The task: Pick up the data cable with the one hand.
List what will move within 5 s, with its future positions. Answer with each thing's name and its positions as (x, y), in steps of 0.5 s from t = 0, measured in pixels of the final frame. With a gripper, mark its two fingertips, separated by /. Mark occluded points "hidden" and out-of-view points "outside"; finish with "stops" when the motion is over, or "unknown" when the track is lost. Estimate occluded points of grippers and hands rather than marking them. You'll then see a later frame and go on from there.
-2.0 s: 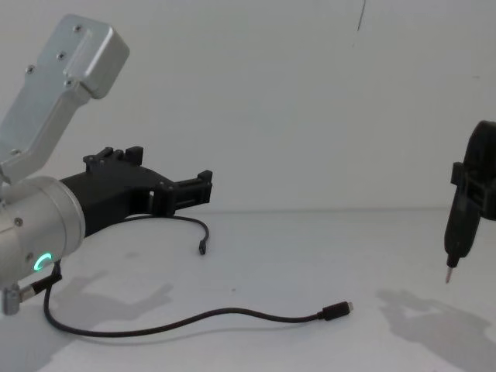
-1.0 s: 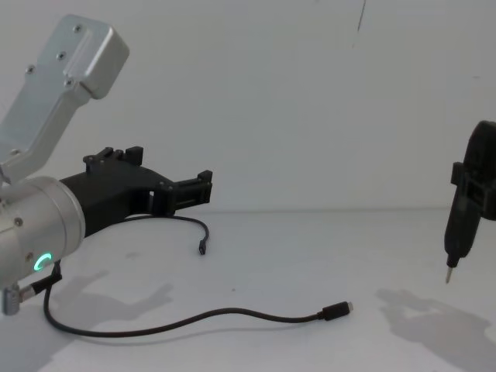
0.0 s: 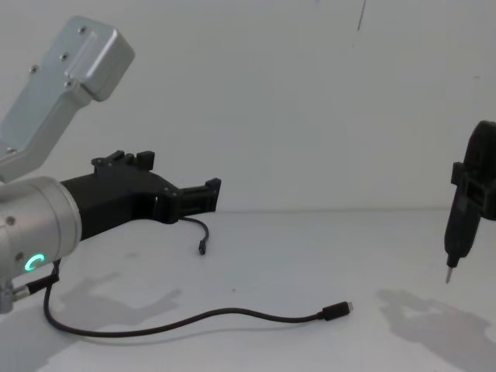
black data cable: (172, 295) (172, 295) (172, 295) (172, 295) (172, 295) (172, 295) (172, 295) (172, 295) (172, 293) (169, 290) (164, 286)
left gripper: (149, 157)/(215, 184) (136, 171)/(194, 202) (131, 174)/(181, 206) (150, 188)/(192, 223) (183, 223)/(213, 266) (204, 246)/(229, 292) (212, 261)/(237, 306) (214, 271)/(241, 316) (218, 279)/(242, 317) (223, 286)/(237, 310) (226, 292)/(228, 301)

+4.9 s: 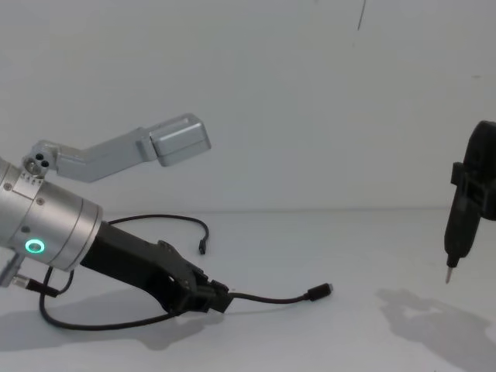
black data cable: (164, 286) (164, 285) (179, 266) (196, 242) (202, 226) (204, 222) stops
black voltage tester pen: (469, 194) (468, 191) (473, 165) (478, 133) (477, 101) (474, 87) (467, 89) (460, 86) (456, 84) (455, 84) (455, 88)
left gripper: (226, 292)/(229, 301) (226, 293)/(228, 300) (239, 262)/(240, 267) (249, 224)/(251, 230) (251, 202)/(252, 207) (250, 196)/(251, 202) stops
right gripper: (456, 174)/(473, 170) (455, 171)/(472, 168) (460, 142)/(477, 141) (467, 105)/(483, 107) (470, 67)/(486, 72) (470, 49)/(485, 57) (465, 51)/(480, 58) (459, 49)/(473, 56) (455, 47)/(469, 54) (454, 47)/(468, 54) (453, 53)/(468, 59)

